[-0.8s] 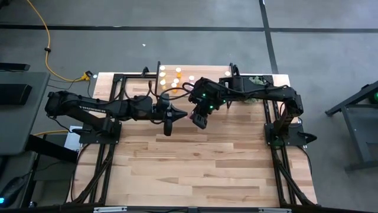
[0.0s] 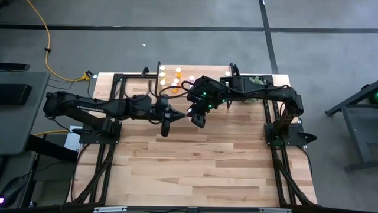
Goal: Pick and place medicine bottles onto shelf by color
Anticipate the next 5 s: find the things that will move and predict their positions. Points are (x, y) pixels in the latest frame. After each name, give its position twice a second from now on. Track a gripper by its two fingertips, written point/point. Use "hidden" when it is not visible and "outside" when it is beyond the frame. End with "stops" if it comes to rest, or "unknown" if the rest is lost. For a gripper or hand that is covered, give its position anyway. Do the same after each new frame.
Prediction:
pink bottle with white cap: (189, 114) (194, 92) (200, 79) hidden hidden hidden hidden hidden (193, 73) stops
robot's left gripper: (186, 115)/(186, 115) (164, 97)/(164, 98) (162, 98)/(162, 98) (162, 97)/(162, 97) (161, 94)/(161, 94) (161, 94)/(161, 94) (161, 92)/(161, 92) (161, 92)/(161, 92) (156, 90)/(156, 90) (152, 92)/(152, 92) (153, 97)/(153, 97)
robot's right gripper: (187, 115)/(188, 111) (194, 95)/(196, 91) (198, 72)/(201, 69) (190, 73)/(192, 70) (190, 73)/(193, 70) (189, 74)/(192, 72) (188, 75)/(193, 71) (186, 70)/(192, 65) (184, 76)/(187, 70) (202, 98)/(203, 91) (218, 102)/(218, 94)

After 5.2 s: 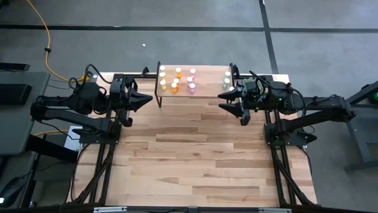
robot's left gripper: (153, 97)/(153, 97) (145, 109)/(145, 109) (139, 115)/(139, 115) (148, 120)/(148, 120) (149, 119)/(149, 119) (149, 119)/(149, 119) (149, 119)/(149, 119) (149, 119)/(149, 119) (149, 119)/(149, 119) (149, 123)/(149, 123) (149, 123)/(149, 123)
robot's right gripper: (219, 104)/(218, 96) (218, 106)/(217, 99) (218, 105)/(217, 100) (217, 107)/(217, 102) (222, 110)/(221, 106) (244, 122)/(244, 122) (248, 122)/(248, 122) (238, 126)/(238, 126) stops

